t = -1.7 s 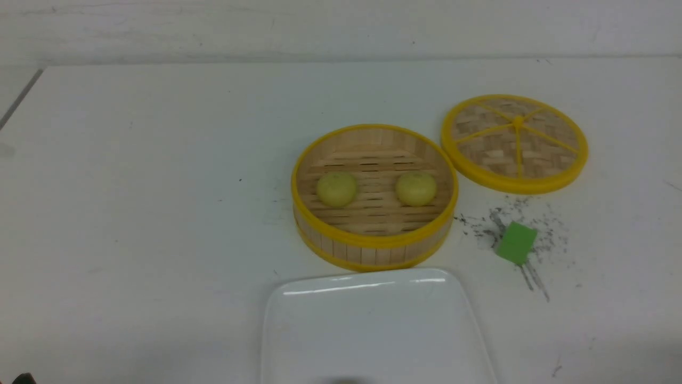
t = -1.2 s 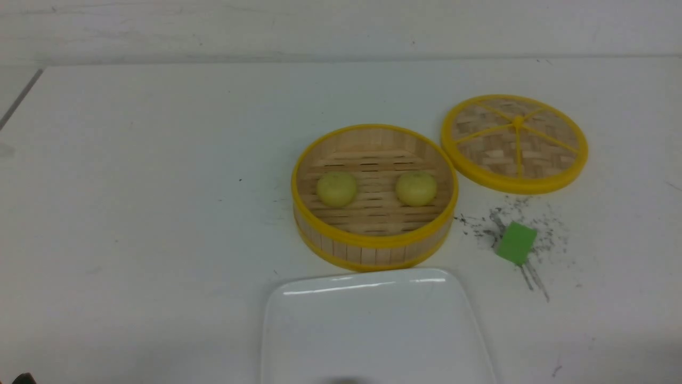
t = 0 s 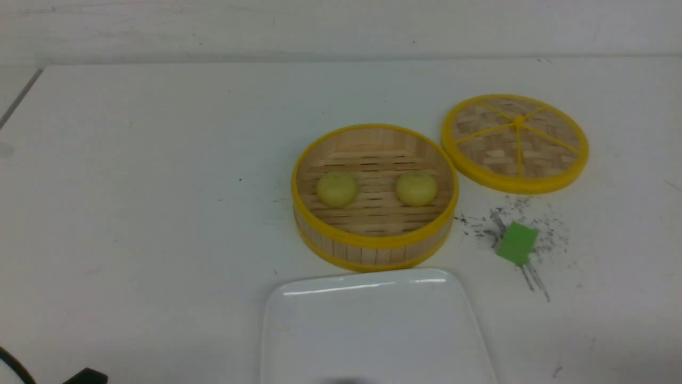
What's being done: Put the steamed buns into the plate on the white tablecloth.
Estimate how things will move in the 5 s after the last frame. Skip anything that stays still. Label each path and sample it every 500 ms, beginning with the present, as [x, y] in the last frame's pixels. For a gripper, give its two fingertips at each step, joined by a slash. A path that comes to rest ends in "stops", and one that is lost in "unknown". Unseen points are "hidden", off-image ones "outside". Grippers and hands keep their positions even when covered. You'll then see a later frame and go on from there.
yellow steamed bun: [417, 189] [417, 189] [417, 189] [417, 189] [427, 169] [448, 190] [465, 332] [450, 350] [445, 374] [441, 381] [441, 381]
robot's left gripper: outside/[86, 379] outside outside outside outside/[137, 383] outside/[138, 383] [115, 377]/[137, 367] [112, 371]/[136, 360] [107, 375]/[131, 364] [107, 298]/[132, 288] [283, 208]/[311, 208]
robot's right gripper: outside outside [520, 264]/[530, 264] [433, 189]/[457, 181] [411, 194]/[421, 189] [458, 154]/[460, 154] [471, 336]/[474, 335] [439, 354]/[452, 346] [439, 337]/[466, 319] [616, 239]/[617, 239] [661, 351]/[661, 351]

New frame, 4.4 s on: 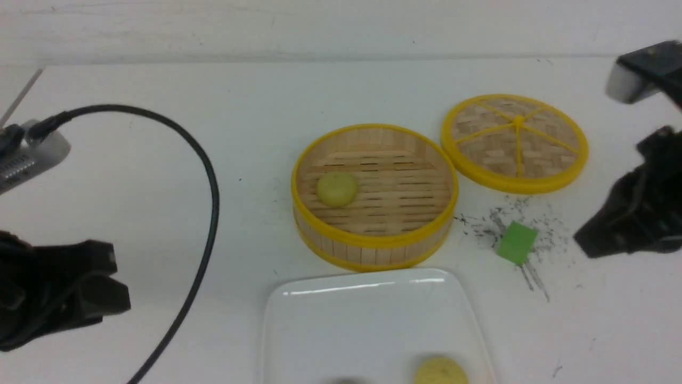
yellow steamed bun: [337, 189] [337, 189] [336, 189] [335, 182] [329, 161] [320, 212] [367, 339] stops
robot's left gripper: [99, 309]/[124, 299] [249, 227]/[276, 225] [331, 178]/[357, 183] [329, 191]/[339, 193] [319, 117]/[321, 117] [312, 240]/[315, 241] [363, 333]/[376, 337] [359, 277]/[408, 289] [365, 265]/[401, 274] [378, 272]/[378, 272] [377, 271]/[377, 271]
robot's right gripper: [576, 243]/[582, 239] [668, 339]/[668, 339] [646, 347]/[647, 346] [643, 346]/[644, 345] [642, 346]/[644, 345] [642, 347]/[644, 345] [640, 347]/[643, 345] outside outside outside outside

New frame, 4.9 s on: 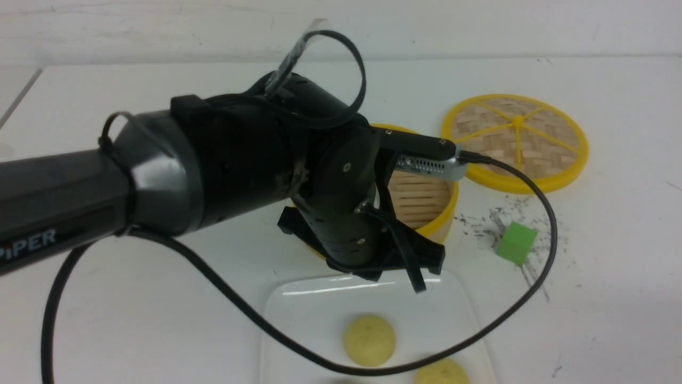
robot's left gripper: [377, 271]/[377, 271] [372, 267]/[373, 268] [368, 262]/[371, 263] [294, 171]/[298, 172] outside [148, 332]/[152, 334] [148, 354]/[154, 357] [76, 371]/[83, 372] outside outside outside

